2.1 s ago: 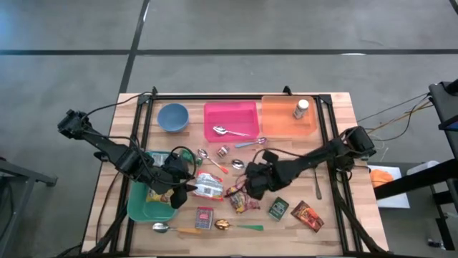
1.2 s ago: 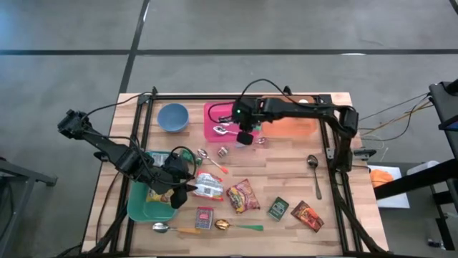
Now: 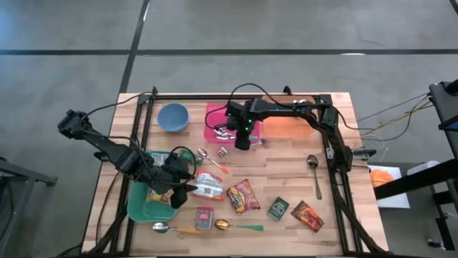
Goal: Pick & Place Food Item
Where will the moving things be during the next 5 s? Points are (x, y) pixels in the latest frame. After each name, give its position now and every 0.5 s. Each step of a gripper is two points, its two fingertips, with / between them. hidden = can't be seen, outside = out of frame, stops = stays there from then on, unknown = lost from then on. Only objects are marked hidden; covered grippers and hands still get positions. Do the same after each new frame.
robot's right gripper: (239, 139)/(239, 138) (240, 140)/(240, 139) (240, 141)/(240, 140) (240, 141)/(240, 139) (239, 142)/(240, 138) (240, 142)/(241, 137) (246, 142)/(248, 138) (249, 138)/(251, 133) (270, 136)/(275, 131) (292, 145)/(296, 141) (299, 159)/(304, 155)

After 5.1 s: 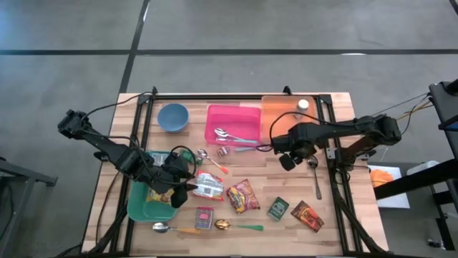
dark metal spoon: (315, 176) (315, 176) (315, 176) (315, 176) (315, 176) (308, 177) (302, 177) (284, 170) (268, 152) (254, 138) (241, 127)
robot's right gripper: (300, 159)/(305, 156) (303, 166)/(308, 163) (305, 172)/(316, 166) (305, 176)/(317, 170) (306, 179)/(317, 174) (305, 178)/(308, 177) (303, 177)/(303, 176) (283, 171)/(283, 171) (264, 155)/(265, 155) (248, 137)/(248, 137) (239, 126)/(239, 126)

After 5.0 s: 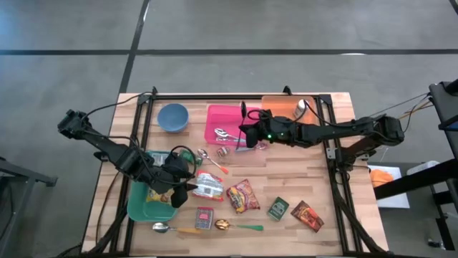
dark metal spoon: (240, 126) (236, 147) (235, 173) (235, 185) (228, 192) (227, 193) (224, 195) (222, 194) (221, 193) (219, 192) (217, 191)
robot's left gripper: (195, 177)/(198, 187) (201, 160)/(206, 169) (214, 171)/(217, 182) (224, 188)/(223, 201) (232, 193)/(231, 205) (230, 203)/(229, 206) (229, 203)/(229, 203) (227, 201)/(227, 201) (226, 201)/(226, 201) (225, 200)/(225, 200) (219, 197)/(219, 198)
robot's right gripper: (239, 127)/(239, 127) (233, 148)/(233, 148) (232, 172)/(232, 172) (232, 186)/(232, 186) (223, 195)/(223, 195) (223, 198)/(223, 198) (223, 199)/(223, 198) (219, 199)/(218, 197) (221, 199)/(217, 188) (222, 192)/(220, 180) (228, 195)/(227, 184)

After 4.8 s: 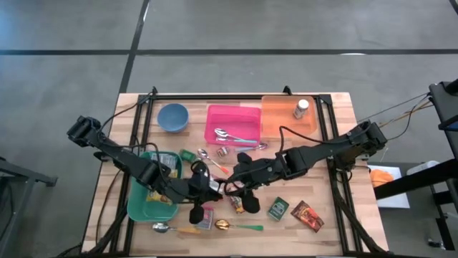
dark metal spoon: (218, 191) (215, 192) (205, 185) (205, 186) (206, 186) (206, 189) (206, 191) (208, 192) (211, 193) (212, 185) (213, 164)
robot's left gripper: (222, 197)/(222, 197) (218, 197)/(218, 197) (208, 193)/(208, 193) (205, 200)/(205, 200) (205, 200)/(205, 200) (203, 207)/(203, 207) (202, 209)/(202, 209) (201, 208)/(201, 209) (197, 202)/(197, 202) (198, 197)/(196, 208) (193, 182)/(189, 197)
robot's right gripper: (226, 194)/(225, 183) (232, 200)/(231, 190) (236, 198)/(233, 189) (223, 190)/(219, 189) (209, 186)/(205, 185) (208, 184)/(202, 183) (204, 182)/(204, 182) (205, 181)/(205, 181) (208, 179)/(208, 179) (211, 180)/(211, 180) (220, 152)/(220, 152)

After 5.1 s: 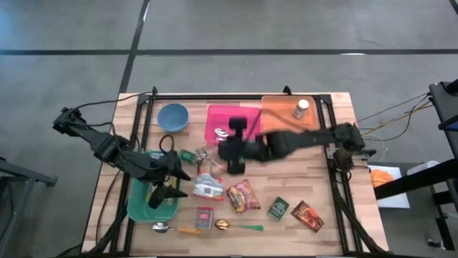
dark metal spoon: (213, 160) (220, 116) (230, 152) (230, 169) (229, 185) (225, 192) (224, 198) (225, 200) (222, 197) stops
robot's left gripper: (191, 179)/(188, 195) (187, 178)/(185, 194) (188, 178)/(185, 193) (193, 173)/(193, 188) (206, 175)/(207, 189) (216, 193)/(216, 207) (220, 200)/(218, 215) (223, 204)/(220, 219) (225, 206)/(222, 218) (222, 212)/(222, 213) (222, 209)/(222, 209)
robot's right gripper: (221, 142)/(221, 142) (227, 119)/(227, 119) (231, 143)/(231, 143) (235, 165)/(235, 165) (234, 174)/(234, 174) (224, 183)/(223, 183) (221, 187)/(221, 187) (220, 190)/(220, 190) (217, 187)/(217, 187) (216, 187)/(216, 186) (217, 186)/(215, 182)

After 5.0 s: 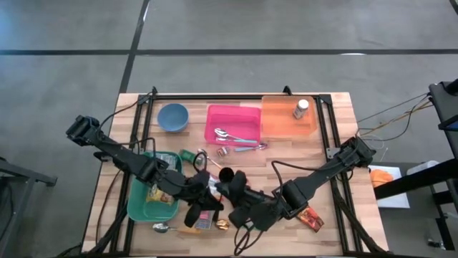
dark metal spoon: (220, 194) (219, 189) (216, 190) (218, 185) (215, 180) (215, 174) (211, 186) (208, 189) (209, 192) stops
robot's left gripper: (222, 209)/(222, 209) (220, 201)/(220, 201) (219, 198)/(219, 198) (218, 194)/(218, 194) (216, 189)/(216, 189) (217, 182)/(217, 182) (212, 194)/(212, 194) (212, 195)/(212, 195) (212, 194)/(212, 194) (213, 189)/(211, 198) (212, 183)/(209, 202)
robot's right gripper: (217, 186)/(215, 182) (216, 192)/(214, 180) (215, 195)/(213, 185) (218, 196)/(217, 187) (222, 203)/(223, 192) (218, 195)/(226, 176) (208, 189)/(214, 170) (205, 193)/(206, 187) (206, 190)/(206, 190) stops

